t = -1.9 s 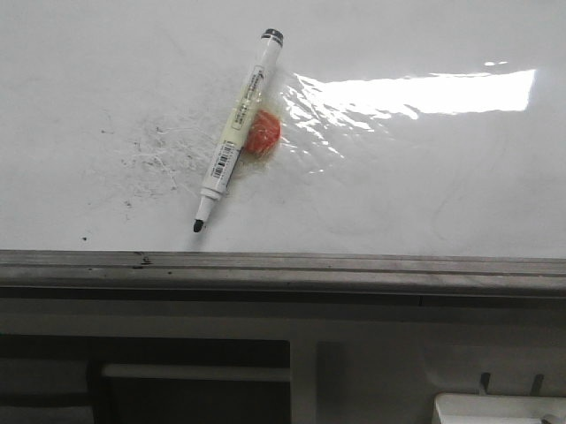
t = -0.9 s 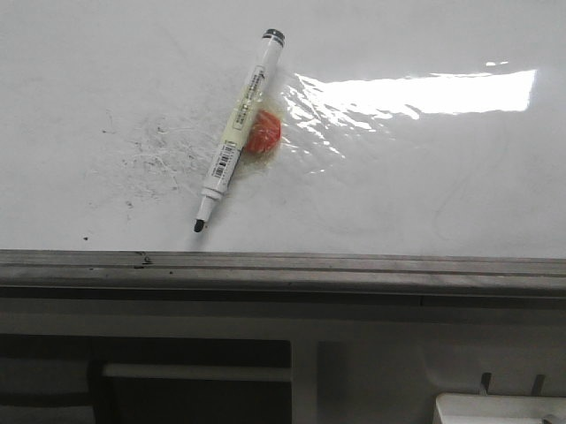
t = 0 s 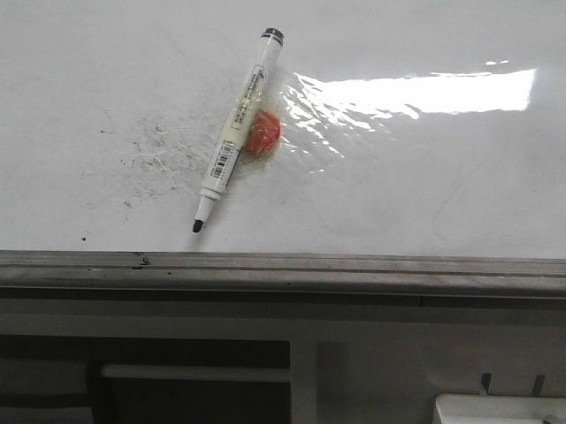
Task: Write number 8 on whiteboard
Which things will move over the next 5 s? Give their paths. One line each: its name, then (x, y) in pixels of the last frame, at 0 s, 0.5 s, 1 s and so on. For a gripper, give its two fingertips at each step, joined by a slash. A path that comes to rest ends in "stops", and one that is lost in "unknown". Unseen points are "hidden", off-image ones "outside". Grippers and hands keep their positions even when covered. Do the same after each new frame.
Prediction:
white marker with taped red magnet: (241, 131) (241, 131) (241, 131) (234, 129) (208, 94) (176, 37) (184, 22) (249, 11) (385, 7) (466, 8) (509, 37)
left gripper: outside (134, 118)/(87, 119) (248, 189)/(221, 141) (213, 227)/(185, 179) (177, 229)/(151, 186) (156, 193)/(138, 156) (150, 138)/(128, 110) (133, 69)/(102, 57) outside outside outside
right gripper: outside outside outside outside outside (243, 19)/(348, 13) (84, 35)/(287, 26) outside outside outside (489, 34)/(491, 22)

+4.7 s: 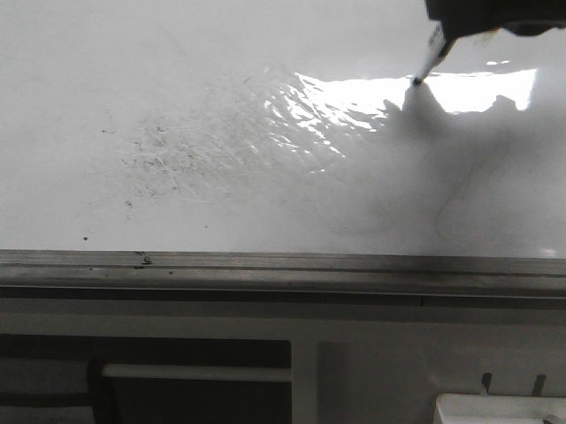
white marker with taped red magnet: (464, 11) (538, 55) hidden hidden hidden hidden (305, 75) (299, 90) (281, 133) (264, 149) (251, 125)
left gripper: outside outside outside outside outside outside (249, 219)/(225, 168) (265, 250)/(239, 199) (264, 298)/(240, 246) (262, 293)/(234, 245) (258, 208)/(217, 172)
right gripper: (447, 25)/(433, 7) (517, 41)/(529, 32) outside outside outside outside (203, 62)/(279, 57) (205, 58)/(282, 54) (237, 28)/(318, 23) (256, 11)/(341, 4) outside

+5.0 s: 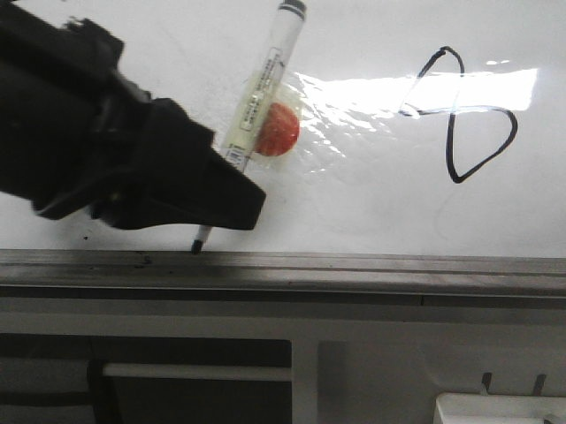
white marker with taped red magnet: (251, 125) (266, 133) (281, 141) (293, 147) (295, 147) (296, 147) (298, 147) (298, 147) (298, 147) (295, 147) (291, 147)
left gripper: (258, 208)/(217, 172) (283, 182)/(252, 142) (307, 155)/(288, 111) (327, 134)/(317, 87) outside outside outside outside outside outside outside

